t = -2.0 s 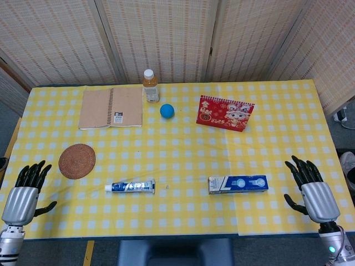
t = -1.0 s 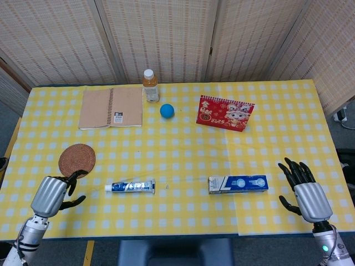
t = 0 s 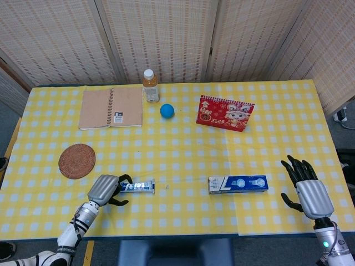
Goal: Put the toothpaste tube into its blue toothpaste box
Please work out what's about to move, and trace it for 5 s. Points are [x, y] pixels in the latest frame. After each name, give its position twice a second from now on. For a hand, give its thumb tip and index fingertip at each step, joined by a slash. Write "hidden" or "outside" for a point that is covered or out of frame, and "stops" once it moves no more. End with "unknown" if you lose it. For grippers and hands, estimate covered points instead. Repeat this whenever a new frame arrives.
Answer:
toothpaste tube: [130, 187] [130, 187] [130, 187] [131, 186] [131, 182] [137, 182] [133, 181] [131, 180] [129, 178] [130, 172] [135, 167]
blue toothpaste box: [238, 185] [238, 185] [238, 185] [238, 185] [238, 185] [238, 185] [238, 185] [238, 185] [236, 185] [225, 181] [205, 176]
left robot hand: [128, 201]/[131, 183] [132, 197]/[137, 180] [135, 195]/[139, 180] [137, 191]/[139, 180] [137, 186]/[138, 176] [134, 187]/[133, 175] [131, 187]/[130, 172] [129, 187]/[128, 171] [128, 185]/[126, 168] [128, 179]/[126, 162] [133, 173]/[131, 156]
right robot hand: [282, 193]/[281, 161] [285, 192]/[285, 159] [286, 191]/[287, 158] [286, 192]/[287, 159] [280, 194]/[278, 161] [264, 194]/[256, 163] [246, 193]/[234, 165] [237, 194]/[226, 169] [234, 192]/[227, 175] [222, 189]/[219, 170] [203, 185]/[201, 166]

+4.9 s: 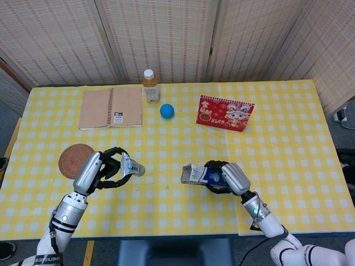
toothpaste tube: [133, 167] [142, 164] [145, 162] [149, 162] [149, 160] [147, 159] [153, 167] hidden hidden hidden hidden
blue toothpaste box: [210, 176] [190, 176] [178, 174] [170, 172] [168, 170] [168, 169] [168, 170] [167, 170] [174, 170] [198, 170] [216, 174]
left robot hand: [131, 174]/[129, 157] [139, 171]/[137, 152] [142, 170]/[138, 147] [146, 170]/[143, 148] [145, 168]/[143, 148] [143, 166]/[141, 151] [149, 174]/[147, 157] [153, 178]/[145, 133] [142, 175]/[134, 125] [101, 175]/[100, 134] [86, 180]/[88, 143]
right robot hand: [207, 185]/[205, 166] [187, 185]/[186, 165] [176, 183]/[176, 163] [169, 182]/[170, 161] [167, 179]/[170, 158] [167, 178]/[171, 155] [166, 179]/[169, 156] [166, 180]/[169, 157] [172, 179]/[174, 157] [196, 178]/[194, 160] [213, 182]/[209, 163]

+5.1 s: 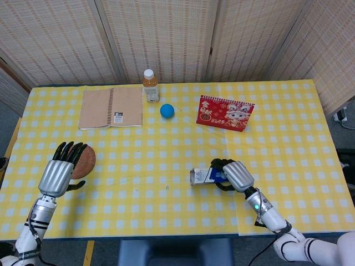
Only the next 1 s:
left robot hand: [85, 182]/[87, 145] [77, 185]/[75, 147] [65, 194]/[60, 156]
right robot hand: [216, 183]/[211, 164] [237, 180]/[229, 154] [273, 186]/[269, 155]

